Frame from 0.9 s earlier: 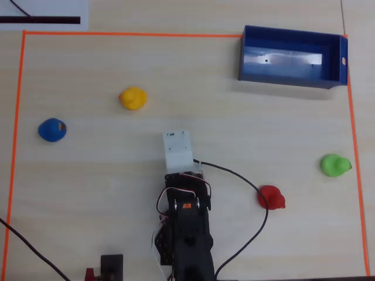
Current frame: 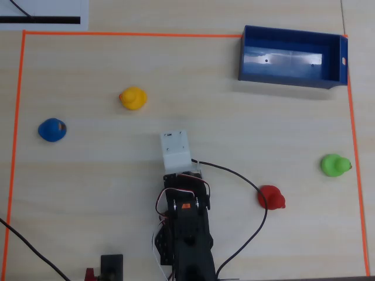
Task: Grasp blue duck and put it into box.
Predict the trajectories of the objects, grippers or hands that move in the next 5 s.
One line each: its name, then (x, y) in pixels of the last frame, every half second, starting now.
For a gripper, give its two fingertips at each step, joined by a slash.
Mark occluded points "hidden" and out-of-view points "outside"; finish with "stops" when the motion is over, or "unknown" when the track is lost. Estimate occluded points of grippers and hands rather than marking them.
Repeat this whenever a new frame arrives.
blue rubber duck: (52, 130) (52, 130) (52, 130) (52, 130) (52, 130) (52, 130) (52, 130) (52, 130) (54, 128) (64, 114) (167, 27)
gripper: (182, 175)/(178, 175) (182, 175)/(178, 175) (182, 175)/(177, 176) (182, 175)/(179, 175) (130, 133)/(130, 133) (86, 125)/(62, 143) (72, 117)/(40, 134) (66, 120)/(35, 136) (64, 118)/(38, 132) (64, 118)/(60, 121) (153, 24)/(147, 24)

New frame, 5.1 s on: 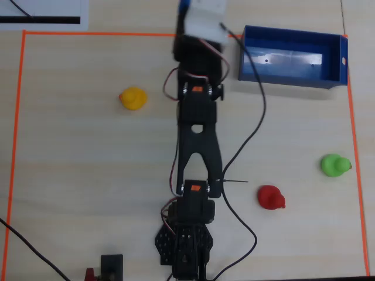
blue rubber duck: (192, 6) (325, 40) hidden hidden hidden hidden (267, 73) stops
dark blue plastic box: (294, 57) (294, 57) (292, 60) (291, 64) (290, 67) stops
gripper: (197, 8)/(192, 7) (329, 42)/(326, 39) (308, 61)/(306, 58) (281, 72)/(278, 69) (278, 68)/(263, 42) (271, 69)/(271, 69) (196, 168)/(196, 168) (182, 169)/(182, 169) (181, 177)/(181, 177) stops

